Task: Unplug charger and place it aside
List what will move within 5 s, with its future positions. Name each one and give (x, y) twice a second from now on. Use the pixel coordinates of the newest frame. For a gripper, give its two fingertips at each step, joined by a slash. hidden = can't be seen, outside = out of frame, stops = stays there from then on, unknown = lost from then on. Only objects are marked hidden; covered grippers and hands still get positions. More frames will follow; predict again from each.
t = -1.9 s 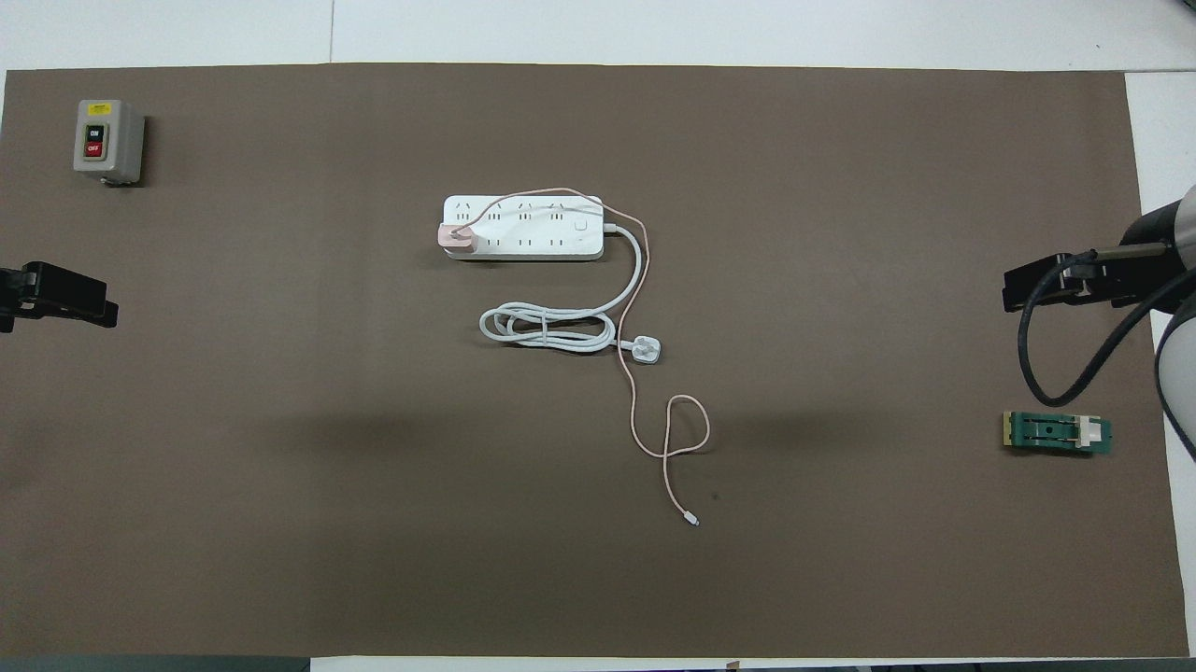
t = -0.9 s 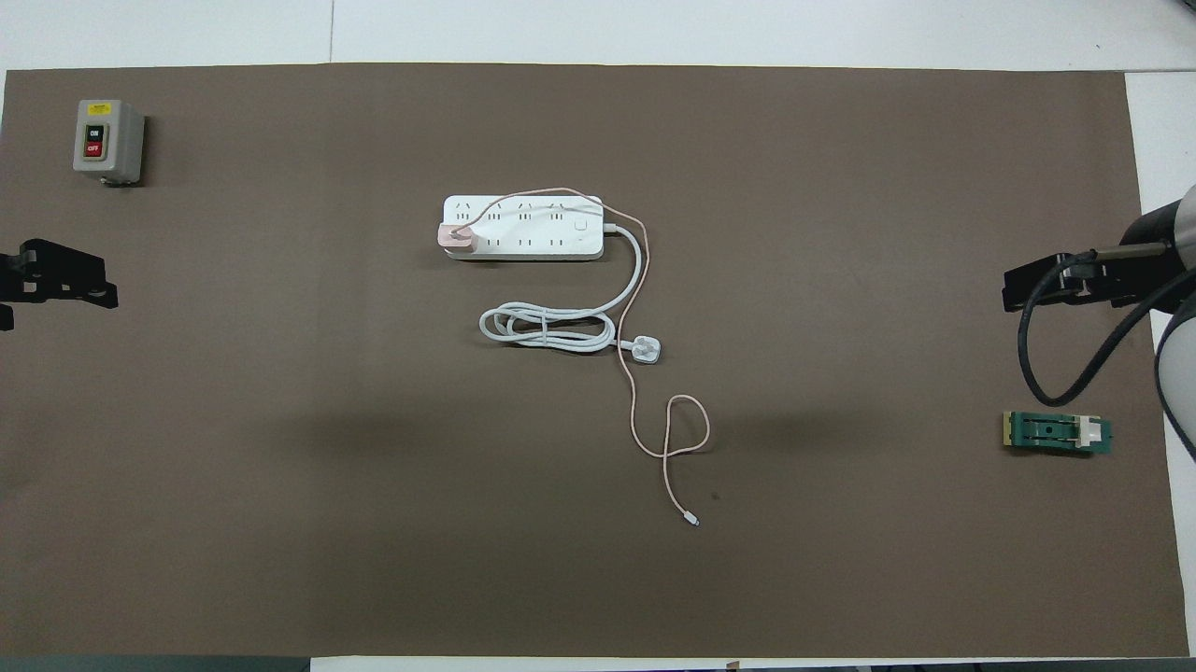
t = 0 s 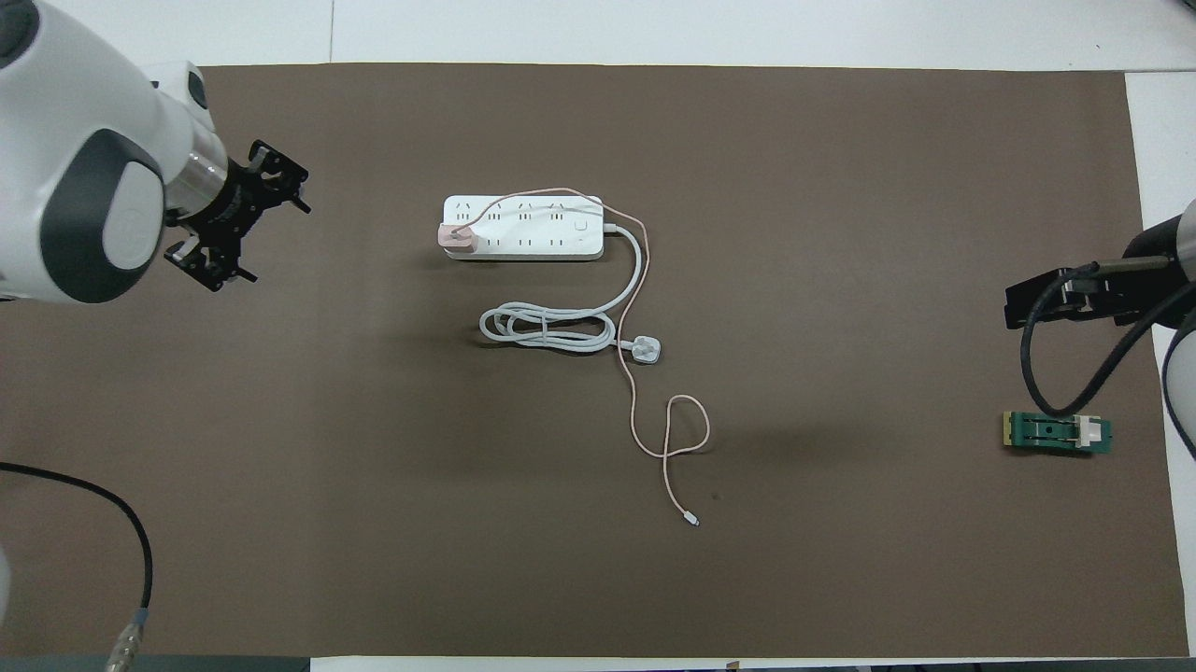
robot's left gripper: (296, 209)/(246, 273) (374, 191)/(353, 256) (412, 173)/(406, 240) (438, 186)/(437, 251) (443, 190)/(442, 255) (444, 197)/(443, 249) (444, 225)/(443, 246) stops
robot's right gripper: (1116, 313)/(1014, 317) (968, 310)/(879, 283) (777, 298)/(718, 245) (639, 285)/(604, 221) (585, 272)/(568, 211) (576, 256)/(562, 196) stops

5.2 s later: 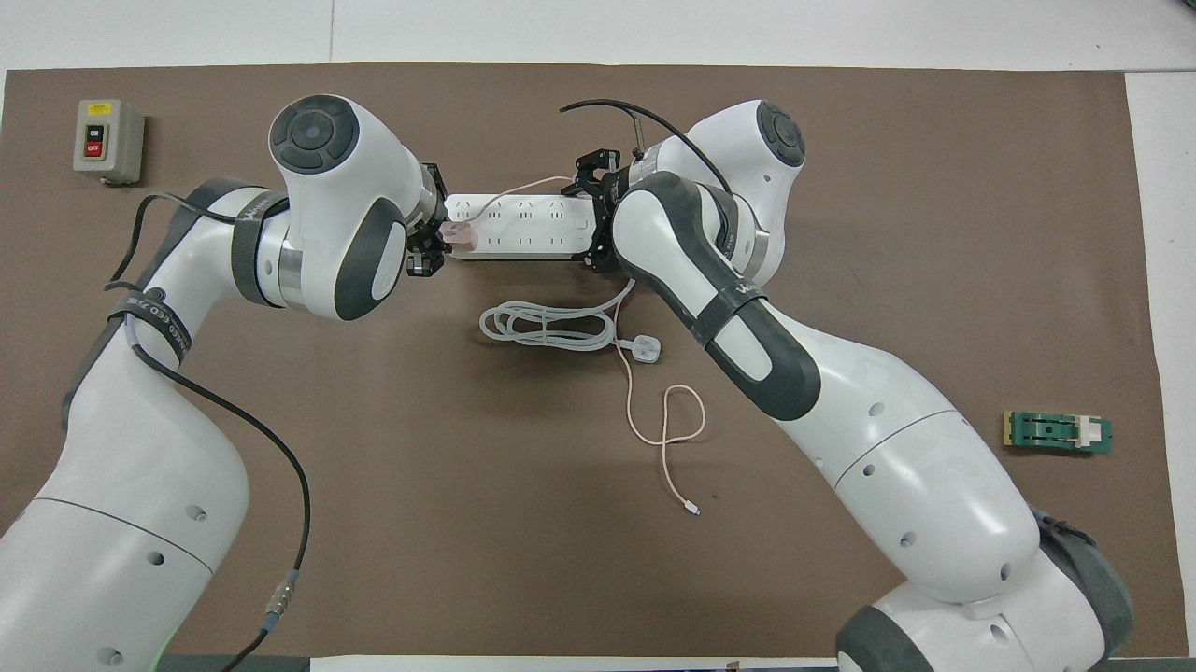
pink charger with cable: (456, 235) (434, 219) (318, 207) (170, 237) (135, 269) (167, 300) (208, 325) stops
robot's left gripper: (444, 224)/(443, 245) (425, 198)/(425, 220) (321, 190)/(319, 214) (147, 221)/(136, 245) (139, 260)/(126, 281) (132, 255)/(112, 287) (60, 225)/outside (34, 243)/outside (16, 278)/outside outside (14, 327)/outside
robot's right gripper: (577, 254)/(567, 196) (577, 254)/(567, 195) (577, 254)/(568, 195) (577, 254)/(568, 195) (593, 249)/(583, 187) (630, 241)/(614, 173) (728, 249)/(697, 172) (890, 252)/(826, 183) (1063, 227)/(967, 203) (1176, 234)/(1063, 247) (1182, 301)/(1075, 311)

